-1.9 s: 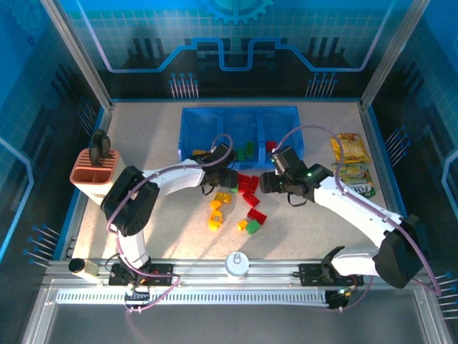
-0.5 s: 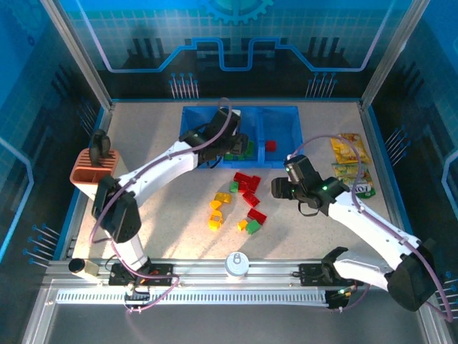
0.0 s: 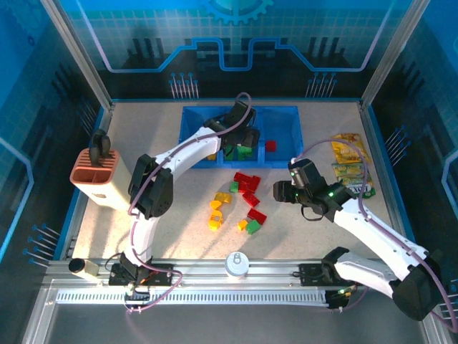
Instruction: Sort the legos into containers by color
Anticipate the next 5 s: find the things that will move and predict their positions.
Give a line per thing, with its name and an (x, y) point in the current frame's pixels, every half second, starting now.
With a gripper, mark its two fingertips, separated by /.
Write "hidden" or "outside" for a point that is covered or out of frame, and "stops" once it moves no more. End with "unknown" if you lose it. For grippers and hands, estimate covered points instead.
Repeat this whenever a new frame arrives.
small green lego brick: (234, 187) (234, 187) hidden hidden hidden hidden hidden hidden hidden (251, 147) (250, 145)
robot's left gripper: (236, 134)/(252, 138) (219, 135)/(240, 139) (186, 179)/(207, 179) (175, 187)/(195, 186) (173, 189)/(194, 188) (173, 189)/(193, 187) (172, 189)/(192, 188) (172, 189)/(192, 188) (171, 191)/(191, 189) (173, 195)/(192, 194) (183, 204)/(201, 203)
robot's right gripper: (278, 189)/(295, 188) (259, 195)/(275, 191) (232, 192)/(243, 188) (227, 191)/(237, 187) (227, 189)/(237, 185) (217, 190)/(227, 186) (217, 187)/(231, 182) (220, 190)/(231, 186) (222, 178)/(229, 176) (247, 139)/(254, 139) (234, 142)/(250, 141)

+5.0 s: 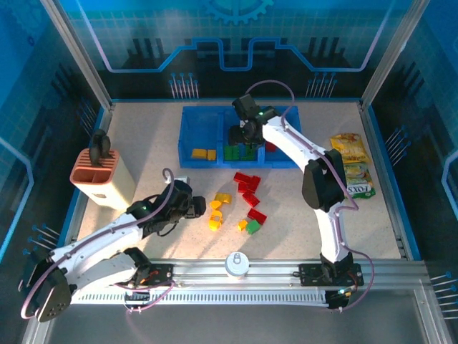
yellow lego brick: (215, 220) (215, 220) hidden hidden hidden (205, 145) (210, 138) stops
red lego brick: (257, 216) (257, 216) (257, 216) (257, 216) (257, 216) (257, 216) (257, 216) (258, 216) (261, 216) (253, 160) (259, 152)
robot's left gripper: (183, 204)/(201, 203) (199, 206)/(217, 208) (206, 220)/(223, 225) (204, 196)/(214, 198) (188, 144)/(198, 142) (188, 138)/(207, 134) (176, 158)/(196, 156) (169, 179)/(188, 176) (177, 182)/(196, 182) (193, 203)/(211, 206) (191, 211)/(209, 214)
robot's right gripper: (234, 142)/(251, 140) (242, 150)/(260, 149) (253, 176)/(269, 176) (256, 179)/(272, 179) (259, 194)/(275, 194) (259, 203)/(276, 202) (249, 212)/(264, 207) (249, 214)/(260, 210) (255, 211)/(263, 208) (257, 153)/(265, 151) (218, 130)/(225, 129)

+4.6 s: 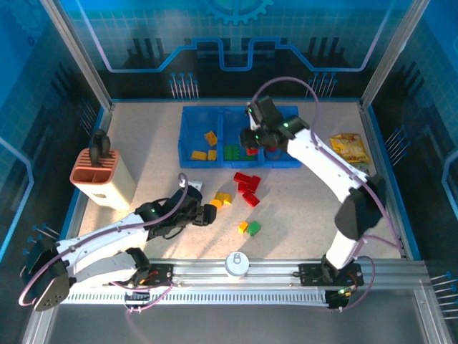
red lego brick: (251, 149) (261, 152) (272, 155) (282, 158) (282, 158) (282, 158) hidden (282, 158) (282, 158) hidden (282, 158)
red lego brick: (250, 199) (250, 199) (250, 199) (250, 199) (250, 199) (250, 199) (266, 152) hidden (278, 140) (282, 136) (283, 135)
robot's left gripper: (194, 207)/(212, 210) (190, 212)/(208, 215) (195, 214)/(213, 217) (212, 213)/(230, 218) (221, 207)/(238, 211) (215, 188)/(233, 189) (211, 188)/(228, 189) (214, 197)/(232, 201) (214, 197)/(231, 201) (217, 191)/(236, 194) (230, 182)/(248, 185)
robot's right gripper: (245, 141)/(253, 139) (220, 130)/(227, 129) (274, 128)/(282, 129) (269, 136)/(290, 136) (256, 176)/(276, 172) (247, 202)/(263, 198) (258, 171)/(264, 170) (279, 142)/(285, 142) (273, 138)/(290, 138) (274, 145)/(297, 144) (286, 198)/(308, 197)

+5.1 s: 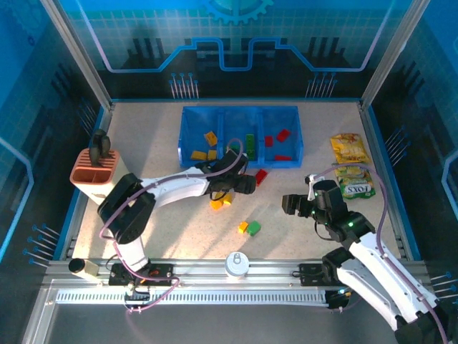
robot's left gripper: (232, 181)/(250, 185) (229, 182)/(245, 187) (236, 185)/(243, 187) (275, 131)/(283, 134) (273, 137)/(283, 141) (264, 129)/(285, 137) (206, 182)/(226, 186) (185, 209)/(201, 207) stops
robot's right gripper: (286, 198)/(308, 198) (286, 199)/(307, 199) (291, 197)/(313, 199) (303, 198)/(325, 204) (310, 197)/(332, 203) (298, 198)/(321, 201) (247, 199)/(268, 189) (220, 199)/(234, 186) (224, 205)/(236, 190) (221, 204)/(232, 190) (221, 205)/(227, 196)

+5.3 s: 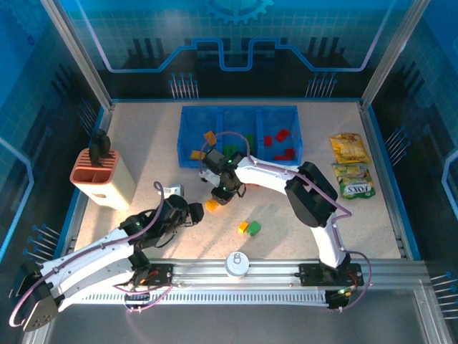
small yellow lego brick: (211, 206) (211, 206) (211, 206) (211, 206) (211, 206) hidden hidden hidden hidden (200, 144) (200, 144)
robot's left gripper: (182, 210)/(199, 208) (180, 209)/(198, 207) (181, 211)/(199, 210) (193, 204)/(214, 206) (203, 197)/(223, 201) (206, 205)/(215, 207) (201, 177)/(209, 177) (197, 140)/(212, 138) (183, 132)/(206, 130) (170, 183)/(191, 180) (165, 189)/(186, 186)
robot's right gripper: (221, 200)/(226, 194) (194, 138)/(200, 133) (199, 144)/(215, 133) (216, 156)/(235, 142) (257, 202)/(277, 192) (255, 196)/(275, 188) (258, 198)/(277, 192) (255, 211)/(275, 203) (243, 223)/(261, 207) (237, 229)/(248, 216) (225, 216)/(229, 210)

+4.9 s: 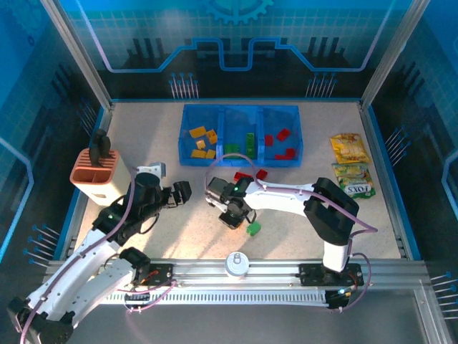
small yellow lego brick: (236, 224) hidden (205, 150) (210, 148) (210, 148) (210, 148) hidden hidden hidden hidden (211, 148)
square green lego brick: (253, 229) (253, 229) (253, 229) (253, 229) hidden hidden (250, 145) (250, 147) (250, 151) stops
robot's left gripper: (165, 189)/(187, 186) (160, 192)/(180, 189) (164, 196)/(184, 194) (214, 198)/(234, 208) (245, 217)/(260, 230) (249, 218)/(255, 223) (256, 145)/(264, 148) (248, 135)/(255, 137) (240, 133)/(260, 137) (226, 165)/(246, 172) (203, 205)/(222, 210)
robot's right gripper: (232, 223)/(236, 217) (190, 163)/(195, 158) (191, 148)/(207, 136) (219, 117)/(246, 102) (268, 174)/(295, 165) (279, 179)/(307, 175) (285, 207)/(311, 207) (278, 217)/(302, 216) (271, 214)/(296, 211) (261, 189)/(283, 190) (252, 176)/(270, 178)

